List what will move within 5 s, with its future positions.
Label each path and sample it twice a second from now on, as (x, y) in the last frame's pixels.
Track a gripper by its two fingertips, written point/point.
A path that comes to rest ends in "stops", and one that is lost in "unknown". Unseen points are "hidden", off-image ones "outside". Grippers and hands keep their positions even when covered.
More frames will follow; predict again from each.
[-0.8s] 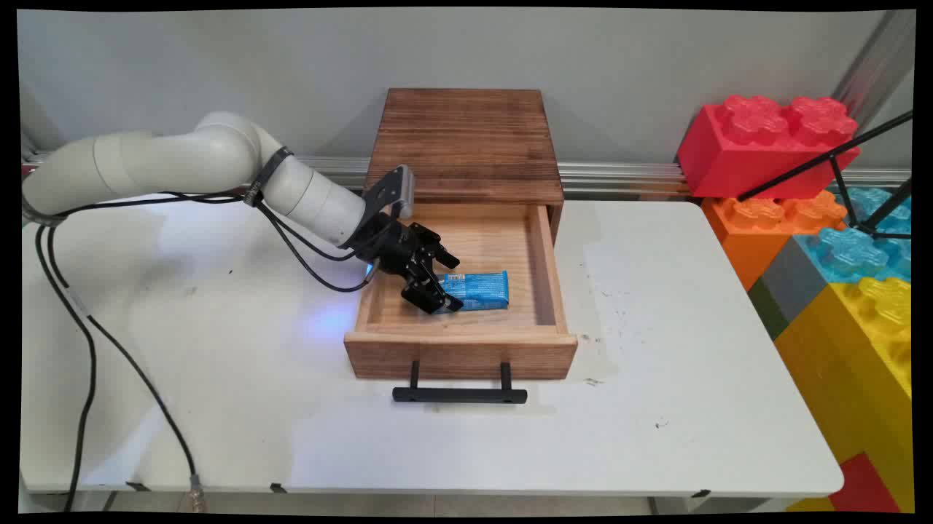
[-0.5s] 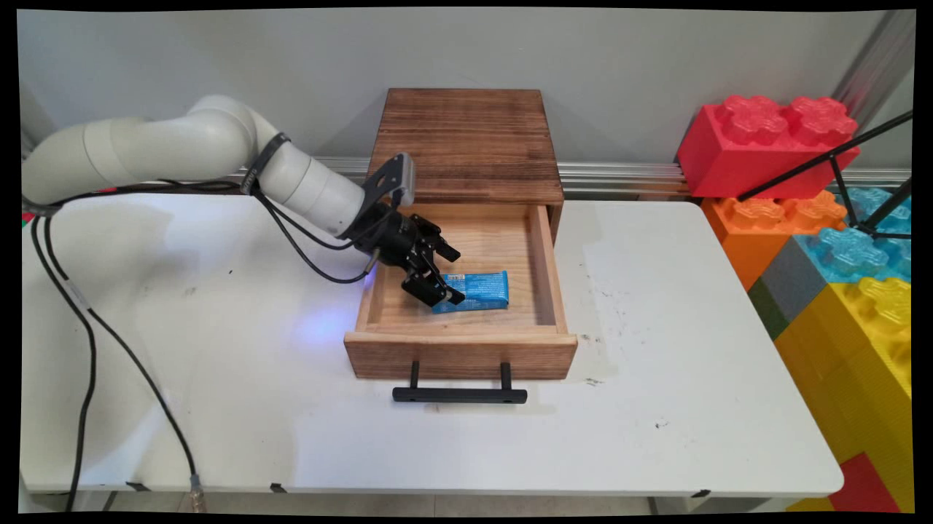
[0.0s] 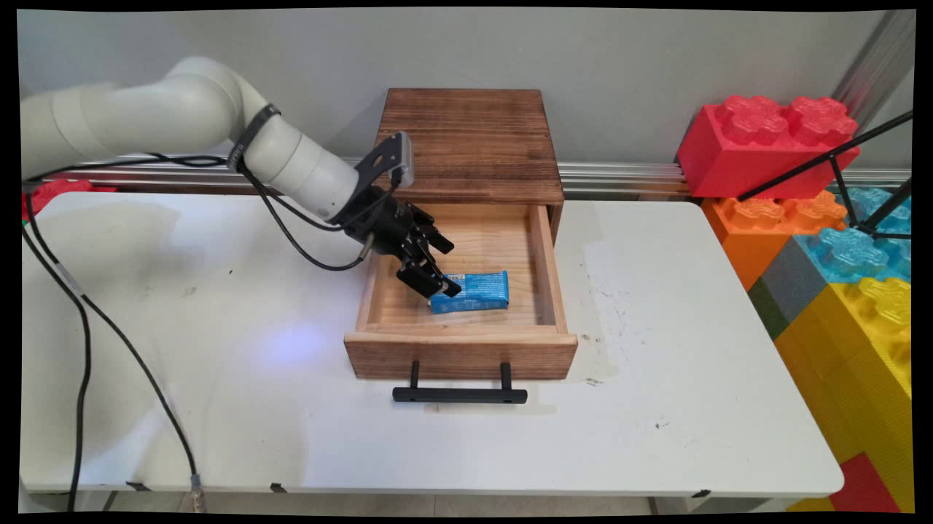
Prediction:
robot gripper: (458, 291)/(452, 247) (458, 284)/(446, 239) (451, 312)/(440, 258) (448, 340)/(439, 279) (446, 367)/(439, 301) (445, 390)/(439, 323) (443, 367)/(442, 345) (439, 358)/(439, 352) (438, 360)/(438, 354) (443, 360)/(443, 354) (448, 360)/(448, 354)

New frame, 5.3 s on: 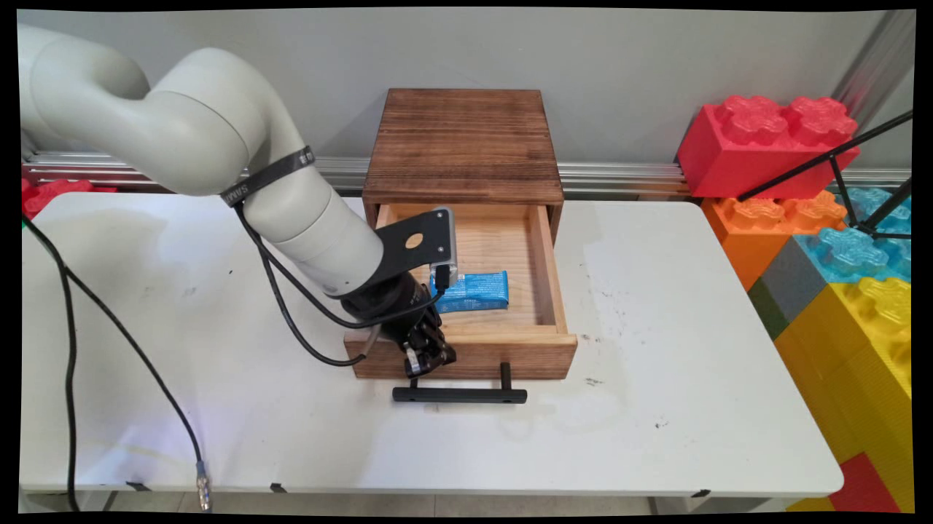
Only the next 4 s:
wooden drawer with black handle: (461, 288) (461, 280) (461, 260) (462, 240) (462, 217) (463, 201) (464, 190) (464, 185) (464, 182)
blue wrapped snack bar: (469, 293) (469, 286) (469, 267) (469, 247) (469, 226) (469, 210) (469, 200) hidden hidden
robot gripper: (450, 360)/(450, 354) (452, 345)/(452, 339) (451, 320)/(451, 314) (449, 293)/(449, 288) (450, 265)/(450, 259) (452, 247)/(452, 241) (453, 237)/(453, 231) (456, 232)/(456, 226) (458, 229)/(458, 223)

